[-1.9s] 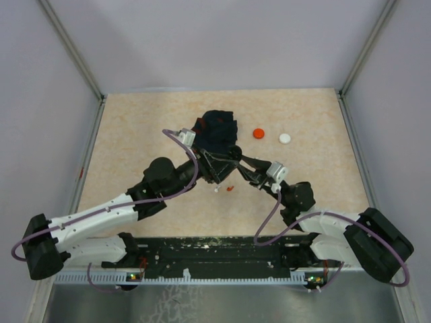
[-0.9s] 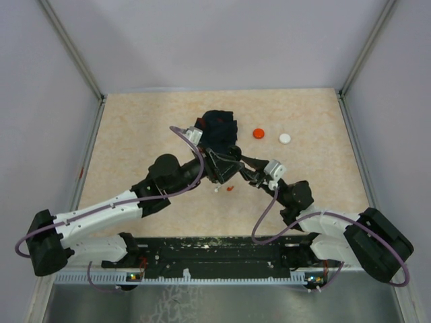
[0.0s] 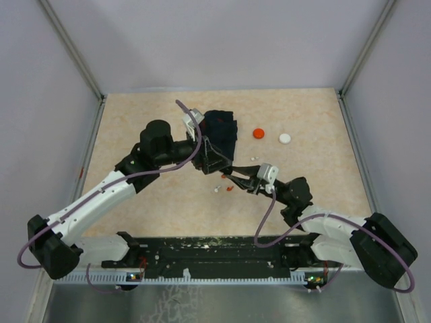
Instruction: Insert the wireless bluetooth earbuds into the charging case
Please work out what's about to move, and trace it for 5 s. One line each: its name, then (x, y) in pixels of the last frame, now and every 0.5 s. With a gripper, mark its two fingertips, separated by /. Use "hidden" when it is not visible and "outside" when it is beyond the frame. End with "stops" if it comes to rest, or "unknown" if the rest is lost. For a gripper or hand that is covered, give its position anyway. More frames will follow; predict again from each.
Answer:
black round charging case: (226, 170) (226, 170) (225, 169) (225, 169) (241, 171) (269, 177) (295, 182) (304, 187) stops
robot's left gripper: (222, 152)/(231, 162) (226, 159)/(232, 169) (225, 161)/(230, 170) (224, 160)/(228, 169) (192, 146)/(208, 154) (165, 151)/(184, 156) (151, 147)/(171, 151) (151, 148)/(171, 151) (150, 148)/(170, 151) (147, 148)/(168, 151) (142, 148)/(165, 150)
robot's right gripper: (224, 171)/(226, 167) (222, 172)/(224, 168) (223, 170)/(225, 166) (222, 171)/(224, 167) (239, 171)/(242, 169) (270, 179)/(273, 180) (296, 182)/(298, 184) (300, 183)/(310, 194) (297, 175)/(315, 187) (270, 148)/(290, 151) (255, 137)/(272, 135)

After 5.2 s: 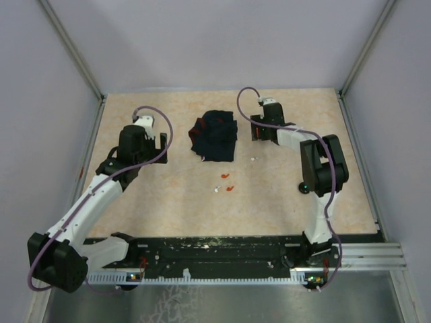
orange round charging case: (259, 133) hidden hidden (236, 139) (225, 144) (216, 147) (212, 147) (211, 147) (209, 147) (208, 150) (209, 156)
robot's left gripper: (141, 149)/(164, 150) (140, 149)/(164, 150) (146, 150)/(169, 151) (165, 148)/(184, 149) (183, 141)/(196, 141) (196, 143)/(205, 143) (204, 146)/(210, 145) (208, 147)/(210, 147) (206, 148)/(209, 149) (204, 144)/(206, 148) (206, 154)/(206, 158)
robot's right gripper: (253, 137)/(267, 135) (251, 137)/(262, 135) (251, 144)/(260, 142) (233, 142)/(244, 138) (219, 150)/(229, 143) (209, 154)/(218, 145) (206, 153)/(215, 144) (205, 153)/(214, 144) (203, 159)/(219, 142) (211, 167)/(222, 145) (210, 179)/(213, 157)

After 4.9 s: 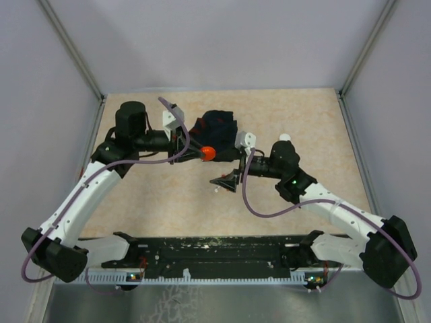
orange round charging case: (208, 153) (211, 162) (212, 163) (212, 163) (212, 164) (213, 164) (213, 164) (214, 167) (214, 170) (219, 170) (236, 176)
robot's left gripper: (205, 150)/(205, 155) (209, 159)/(209, 164) (209, 162)/(209, 166) (210, 161)/(210, 166) (210, 161)/(210, 166) (210, 160)/(210, 165) (210, 161)/(210, 166) (210, 156)/(210, 167) (210, 150)/(212, 161) (204, 142)/(211, 155) (207, 160)/(217, 168)
robot's right gripper: (210, 180)/(215, 157) (209, 177)/(211, 161) (209, 175)/(210, 163) (209, 171)/(210, 163) (209, 170)/(210, 163) (209, 173)/(210, 164) (209, 171)/(210, 166) (211, 174)/(212, 168) (212, 178)/(212, 172) (217, 178)/(218, 172) (234, 183)/(236, 178)

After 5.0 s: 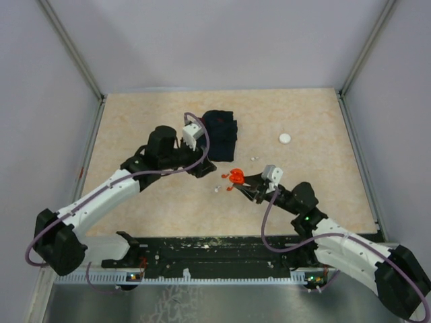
orange round charging case: (236, 176) (246, 170) (250, 169) (251, 169) (251, 170) (250, 170) stops
orange earbud: (230, 188) (230, 188) (230, 188) (229, 188) (228, 186) (220, 179) (220, 178) (220, 178) (219, 178) (216, 177) (210, 177)
robot's left gripper: (206, 159)/(216, 168) (219, 174)/(229, 180) (231, 183)/(235, 186) (228, 184)/(233, 187) (223, 184)/(227, 187) (213, 179)/(217, 181) (213, 177)/(220, 179) (212, 179)/(217, 180) (214, 177)/(217, 177) (213, 175)/(215, 176) (201, 173)/(208, 176)
robot's right gripper: (234, 182)/(236, 178) (242, 176)/(245, 171) (246, 175)/(250, 171) (247, 175)/(250, 171) (247, 175)/(250, 171) (246, 175)/(249, 171) stops

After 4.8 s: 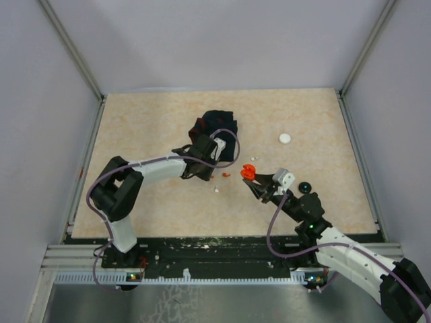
orange round charging case: (248, 172) (248, 172) (248, 172) (248, 172) (246, 173) (244, 174) (239, 171) (235, 166) (234, 165) stops
robot's left gripper: (204, 174)/(209, 176) (202, 168)/(212, 169) (201, 173)/(209, 171) (203, 174)/(208, 174) (203, 175)/(206, 175) (199, 161)/(202, 161) (205, 148)/(208, 149) (222, 151)/(225, 153) (230, 157)/(232, 160) (233, 159)/(234, 162) (234, 160)/(235, 163)
robot's right gripper: (244, 177)/(247, 173) (244, 178)/(247, 173) (244, 177)/(247, 173) (244, 177)/(248, 173) (244, 177)/(248, 173) (242, 180)/(245, 175) (235, 176)/(238, 172) (230, 170)/(233, 166) stops

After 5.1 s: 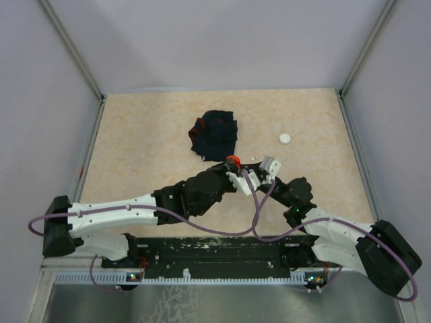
orange round charging case: (233, 162) (233, 162) (233, 163) (234, 162) (234, 161) (238, 161) (244, 165) (248, 168) stops
orange earbud: hidden hidden hidden hidden (235, 164) (237, 164) (244, 168) (247, 171) stops
robot's left gripper: (233, 160)/(235, 163) (232, 161)/(233, 163) (233, 162)/(234, 165) (234, 164)/(237, 169) (232, 160)/(239, 173) (211, 148)/(225, 163) (209, 158)/(222, 169) (215, 166)/(227, 170) (218, 173)/(225, 174) (220, 172)/(225, 173) (216, 174)/(219, 174)
robot's right gripper: (229, 169)/(232, 164) (229, 169)/(232, 164) (229, 170)/(232, 166) (229, 170)/(232, 165) (230, 169)/(233, 165) (233, 165)/(236, 161) (240, 170)/(243, 166) (244, 174)/(247, 170) stops

